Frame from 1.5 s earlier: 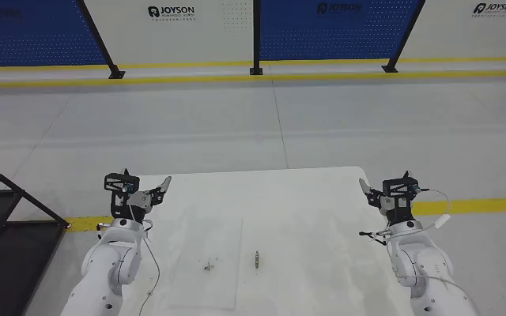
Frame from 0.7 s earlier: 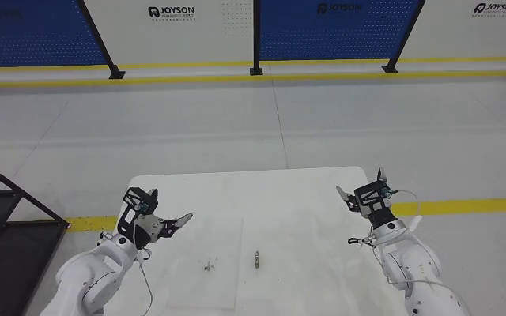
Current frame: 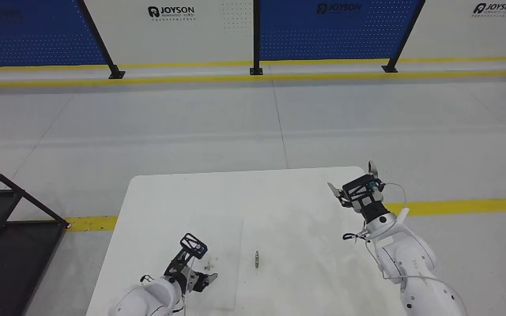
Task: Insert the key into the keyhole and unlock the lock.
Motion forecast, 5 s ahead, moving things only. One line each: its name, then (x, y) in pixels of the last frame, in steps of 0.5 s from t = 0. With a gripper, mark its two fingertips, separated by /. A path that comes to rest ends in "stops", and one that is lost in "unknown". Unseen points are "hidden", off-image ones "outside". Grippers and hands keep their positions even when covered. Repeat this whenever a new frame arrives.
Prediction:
small silver key: (209, 265) hidden hidden hidden hidden hidden hidden hidden (210, 238) stops
robot's left gripper: (183, 252)/(219, 279) (198, 257)/(217, 269) (201, 257)/(218, 269) (207, 259)/(210, 261) (209, 259)/(209, 259) (208, 253)/(209, 253) (205, 254)/(205, 254) (204, 248)/(205, 248) (214, 231)/(214, 231) stops
robot's right gripper: (324, 186)/(370, 164) (324, 186)/(370, 164) (324, 186)/(370, 164) (324, 186)/(370, 164) (324, 186)/(370, 164) (324, 186)/(370, 164) (324, 186)/(370, 164) (324, 186)/(370, 164) (321, 205)/(366, 181) (300, 228)/(342, 198) (276, 247)/(312, 212)

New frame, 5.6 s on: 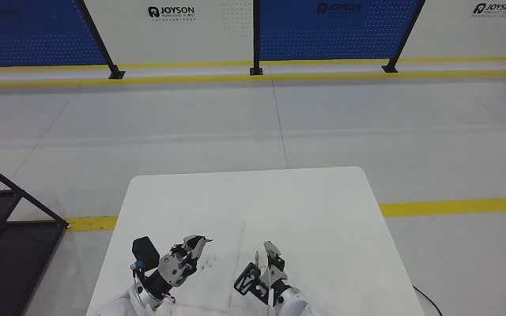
small silver key: (206, 240) (206, 240) (210, 239) (214, 238) (218, 238) (221, 237) (230, 234) (239, 231) (244, 230) (247, 230) (249, 228)
brass padlock: (257, 260) (257, 260) (256, 251) (255, 243) (255, 236) (259, 238) (261, 233) (264, 229) (263, 227) stops
robot's left gripper: (206, 238)/(206, 238) (206, 238)/(206, 238) (206, 238)/(206, 238) (207, 236)/(207, 236) (213, 233)/(213, 234) (216, 233)/(216, 234) (214, 227)/(214, 227) (233, 228)/(233, 228) (239, 228)/(239, 228) (241, 227)/(241, 227) (240, 223)/(242, 231)
robot's right gripper: (241, 280)/(269, 242) (239, 274)/(266, 245) (249, 260)/(258, 251) (248, 243)/(249, 243) (252, 234)/(252, 234) (255, 235)/(255, 234) (270, 217)/(270, 216) (263, 221)/(263, 220) (263, 221)/(263, 220) (258, 220)/(258, 220) (260, 218)/(260, 217)

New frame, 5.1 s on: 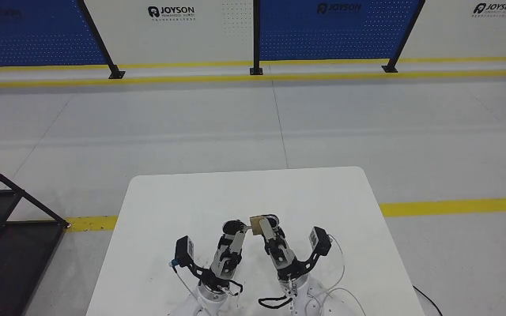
small silver key: (250, 228) (251, 228) (251, 229) (250, 232) (249, 234) (249, 236) (250, 238) stops
robot's left gripper: (238, 220)/(243, 235) (236, 223)/(238, 233) (240, 230)/(240, 233) (241, 232)/(241, 233) (243, 235)/(243, 235) (242, 238)/(243, 238) (243, 241)/(244, 241) (245, 237)/(249, 245) (247, 238)/(249, 246) (252, 240)/(252, 241) (250, 236)/(252, 245)

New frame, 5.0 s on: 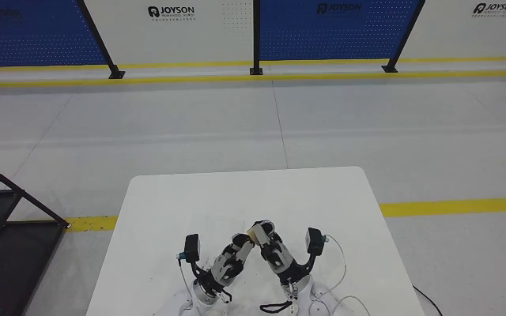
small silver key: (253, 238) (253, 239) (253, 239) (252, 240) (252, 240) (251, 240) (248, 240) (244, 240) (240, 240) (214, 263) (216, 268)
brass padlock: (259, 231) (260, 231) (260, 231) (260, 232) (260, 232) (259, 232) (255, 231) (251, 230) (246, 228) (217, 253) (219, 261)
robot's left gripper: (250, 236)/(252, 245) (253, 242)/(253, 242) (253, 242)/(253, 242) (251, 243)/(251, 243) (251, 242)/(251, 242) (250, 243)/(251, 243) (251, 243)/(252, 244) (242, 238)/(256, 251) (186, 230)/(222, 266) (152, 232)/(186, 265) (152, 232)/(186, 265)
robot's right gripper: (254, 225)/(254, 224) (254, 224)/(254, 224) (254, 225)/(254, 224) (254, 225)/(254, 224) (254, 225)/(254, 225) (254, 225)/(254, 225) (254, 226)/(254, 225) (254, 226)/(255, 226) (241, 223)/(241, 223) (207, 257)/(208, 257) (199, 271)/(225, 251)

